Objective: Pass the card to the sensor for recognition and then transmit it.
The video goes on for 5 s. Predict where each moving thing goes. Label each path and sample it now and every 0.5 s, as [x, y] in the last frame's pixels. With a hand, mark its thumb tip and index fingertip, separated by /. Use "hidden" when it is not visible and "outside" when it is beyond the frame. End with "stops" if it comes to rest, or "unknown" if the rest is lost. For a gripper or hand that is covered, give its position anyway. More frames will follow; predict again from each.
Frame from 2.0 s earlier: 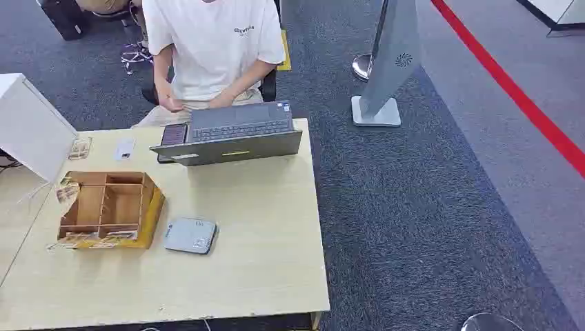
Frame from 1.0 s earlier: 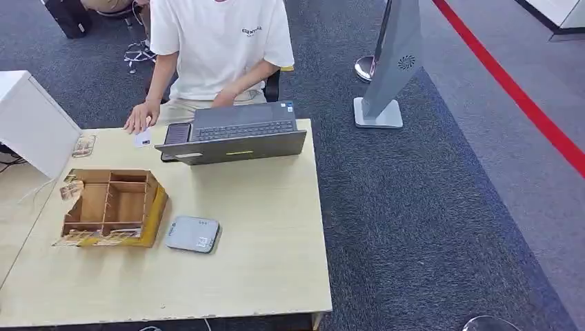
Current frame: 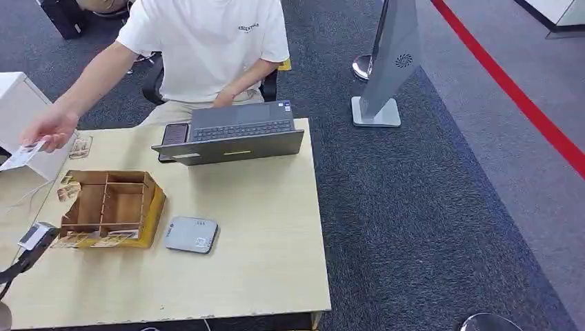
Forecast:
white ID card: [22, 155] [24, 191] [28, 187] [58, 183] [110, 190] [142, 208] [170, 224] [179, 225] [152, 193] [65, 106] [38, 110]
human hand on the left: [34, 142]/[40, 146] [26, 175]/[32, 177] [64, 154]/[67, 159] [132, 129]/[133, 135] [154, 134]/[158, 140] [154, 134]/[158, 139] [153, 133]/[158, 139] [152, 132]/[157, 138] [142, 131]/[147, 138] [88, 122]/[93, 131] [35, 106]/[39, 116]
five-fingered robot hand: outside [15, 204]/[4, 188] [23, 194]/[15, 186] [53, 192]/[48, 186] [106, 198]/[103, 190] [139, 213]/[138, 202] [167, 227]/[169, 215] [176, 231]/[179, 222] [149, 199]/[151, 188] [57, 114]/[56, 103] [24, 117]/[21, 99]

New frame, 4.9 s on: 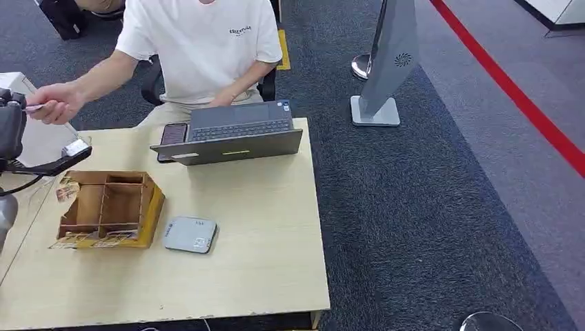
white ID card: [32, 108] [63, 119] [92, 141] [109, 162] stops
human hand on the left: [29, 103]/[33, 114] [57, 115]/[61, 124] [92, 134]/[90, 140] [120, 152]/[108, 156] [120, 154]/[110, 158] [121, 154]/[113, 159] [122, 154]/[115, 159] [123, 151]/[113, 156] [126, 159]/[108, 163] [131, 166]/[106, 168] [132, 155]/[115, 156]
five-fingered robot hand: [23, 114]/[20, 100] [27, 126]/[25, 97] [66, 155]/[67, 117] [134, 219]/[139, 180] [152, 270]/[157, 228] [142, 277]/[146, 231] [120, 279]/[120, 229] [117, 275]/[116, 226] [109, 270]/[105, 222] [99, 267]/[92, 219] [100, 267]/[94, 224]

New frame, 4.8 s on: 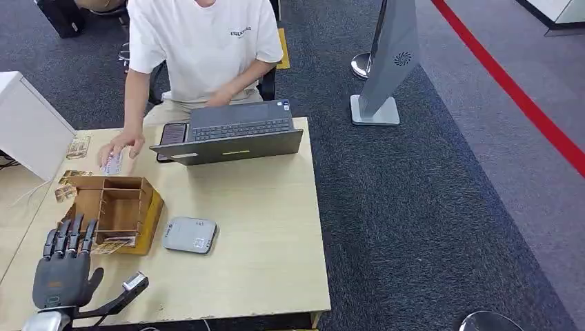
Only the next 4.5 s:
cardboard box with dividers: [110, 215] [110, 216] [110, 217] [110, 218] [109, 219] [107, 222] [106, 224] stops
tan patterned card: [107, 246] [107, 247] [106, 248] [107, 248] [122, 246] [129, 216] [92, 144] [66, 91] [91, 117] [119, 142]
human hand on the left: [132, 155]/[113, 155] [132, 155]/[119, 157] [133, 155]/[124, 159] [133, 156]/[123, 163] [130, 165]/[109, 174] [116, 160]/[91, 166] [88, 117]/[77, 124] [70, 87]/[71, 95] [95, 112]/[93, 118] [120, 136]/[113, 139]
five-fingered robot hand: [101, 269]/[93, 220] [99, 264]/[94, 230] [98, 260]/[95, 239] [97, 257]/[95, 245] [110, 257]/[109, 246] [115, 228]/[113, 217] [77, 153]/[75, 140] [43, 95]/[40, 78] [44, 111]/[37, 77] [65, 130]/[54, 76]

